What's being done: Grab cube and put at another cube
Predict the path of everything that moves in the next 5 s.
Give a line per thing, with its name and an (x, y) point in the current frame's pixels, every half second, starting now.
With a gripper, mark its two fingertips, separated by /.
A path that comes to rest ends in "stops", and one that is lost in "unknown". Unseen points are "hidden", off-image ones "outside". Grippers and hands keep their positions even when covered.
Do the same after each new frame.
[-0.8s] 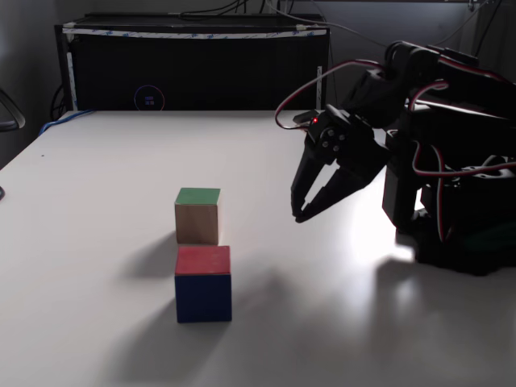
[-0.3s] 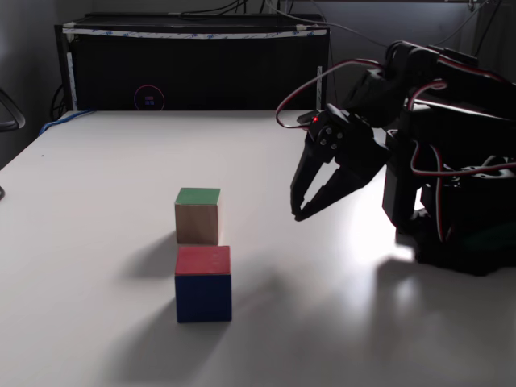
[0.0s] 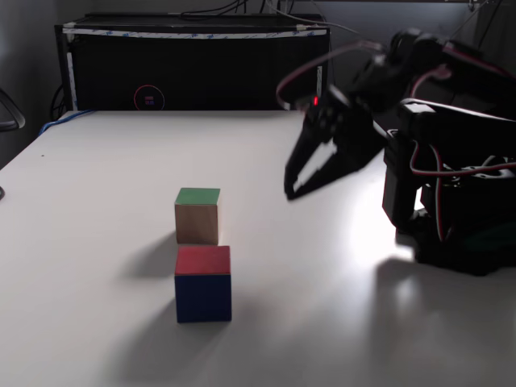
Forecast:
wooden cube with green top: (198, 215) (198, 215) (198, 215) (198, 215) (198, 215) (198, 215) (200, 216) (201, 215) (205, 198) (219, 179) (223, 200)
gripper: (289, 199)/(289, 199) (275, 161)/(234, 133) (263, 152)/(195, 131) (254, 175)/(180, 167) (237, 197)/(163, 194) (234, 217)/(161, 217) (232, 223)/(175, 223) (220, 220)/(182, 218) (221, 205)/(182, 200) (247, 183)/(202, 174) (245, 207)/(197, 202)

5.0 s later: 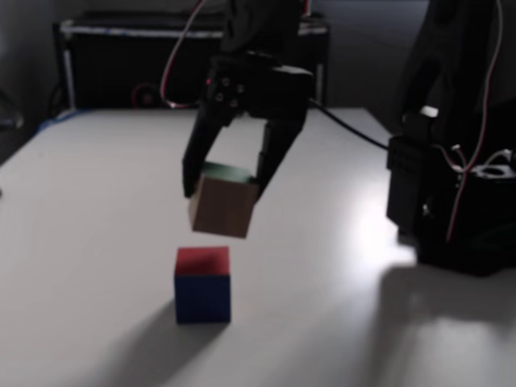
wooden cube with green top: (223, 200) (212, 218) (210, 225) (211, 227) (211, 231) stops
gripper: (245, 207)/(197, 202) (236, 225)/(185, 222) (233, 231)/(183, 229) (234, 233)/(184, 232) (237, 233)/(173, 234) (249, 219)/(163, 221) (295, 117)/(211, 92) (286, 123)/(254, 97) (293, 198)/(293, 197) (298, 216)/(298, 216) (298, 219)/(298, 219)

